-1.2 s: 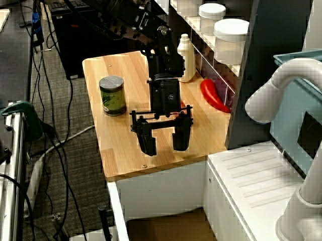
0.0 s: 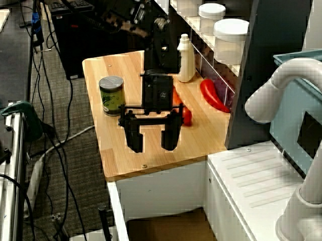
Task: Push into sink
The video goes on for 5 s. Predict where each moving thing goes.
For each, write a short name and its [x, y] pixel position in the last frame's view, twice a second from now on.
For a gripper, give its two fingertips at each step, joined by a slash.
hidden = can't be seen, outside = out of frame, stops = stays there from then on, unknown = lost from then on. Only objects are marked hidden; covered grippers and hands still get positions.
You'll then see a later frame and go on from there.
black robot gripper: [137, 151]/[169, 149] [120, 131]/[153, 129] [103, 111]/[138, 108] [85, 96]/[119, 91] [66, 82]/[97, 76] [49, 73]/[79, 65] [44, 77]/[73, 69] [56, 81]/[84, 73] [68, 84]/[94, 78] [82, 87]/[106, 79] [97, 94]/[121, 86]

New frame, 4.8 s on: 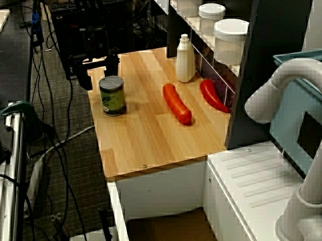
green tin can: [113, 96] [120, 100] [129, 110] [130, 115] [130, 118] [130, 118] [134, 119] [152, 127] [175, 139] [183, 189] [176, 226]
black robot gripper: [88, 89]/[112, 81] [110, 100]/[135, 93] [136, 110]/[160, 104] [133, 110]/[159, 105] [125, 107]/[151, 103] [114, 110]/[140, 104] [116, 119]/[142, 112] [134, 130]/[161, 121] [155, 141]/[182, 131] [194, 155]/[222, 144] [213, 169]/[242, 156]

